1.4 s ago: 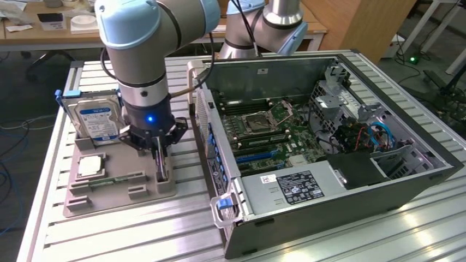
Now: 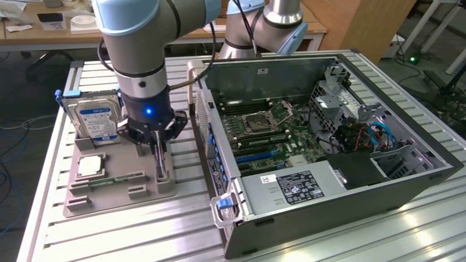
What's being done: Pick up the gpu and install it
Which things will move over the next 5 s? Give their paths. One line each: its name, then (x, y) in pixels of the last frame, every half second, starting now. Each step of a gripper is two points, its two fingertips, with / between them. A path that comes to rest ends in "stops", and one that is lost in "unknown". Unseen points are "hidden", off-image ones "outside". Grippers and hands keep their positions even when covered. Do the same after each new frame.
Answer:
graphics card: (158, 146) (158, 143) (157, 141) (157, 138) (156, 134) (155, 129) (154, 123) (153, 116) (151, 108) (150, 100) (148, 92)
gripper: (163, 149)/(155, 151) (163, 147)/(154, 148) (163, 145)/(154, 146) (162, 142)/(153, 144) (162, 138)/(152, 140) (161, 133)/(151, 134) (160, 127)/(150, 128) (158, 119)/(148, 121) (157, 111)/(147, 113) (156, 104)/(145, 106) (155, 98)/(144, 99)

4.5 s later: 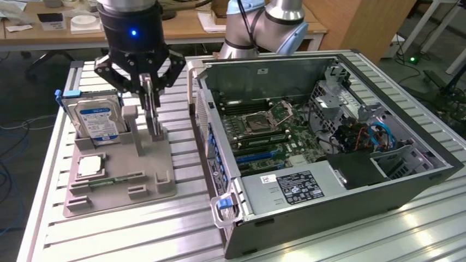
graphics card: (150, 100) (148, 92) (147, 84) (145, 77) (144, 75) (146, 74) (150, 74) (154, 74) (157, 74) (161, 73) (165, 73)
gripper: (156, 104)/(145, 106) (155, 98)/(144, 99) (154, 90)/(143, 91) (153, 82)/(141, 83) (152, 80)/(140, 81) (152, 80)/(141, 81) (157, 79)/(145, 81) (161, 79)/(149, 80) (164, 79)/(153, 80) (167, 79)/(156, 80) (171, 78)/(159, 79)

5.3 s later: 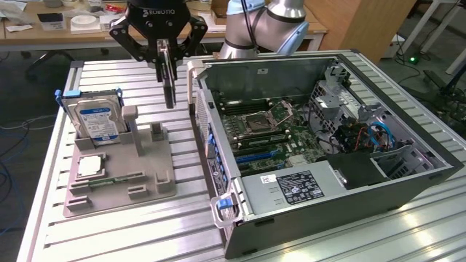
graphics card: (167, 73) (171, 72) (176, 72) (183, 72) (189, 71) (196, 71) (200, 71) (205, 71) (210, 70) (216, 70) (222, 70)
gripper: (173, 78)/(161, 79) (176, 78)/(165, 79) (181, 77)/(170, 79) (186, 77)/(175, 78) (192, 77)/(181, 78) (197, 76)/(187, 77) (202, 76)/(191, 77) (205, 76)/(195, 77) (209, 75)/(199, 76) (215, 75)/(204, 76) (220, 74)/(210, 75)

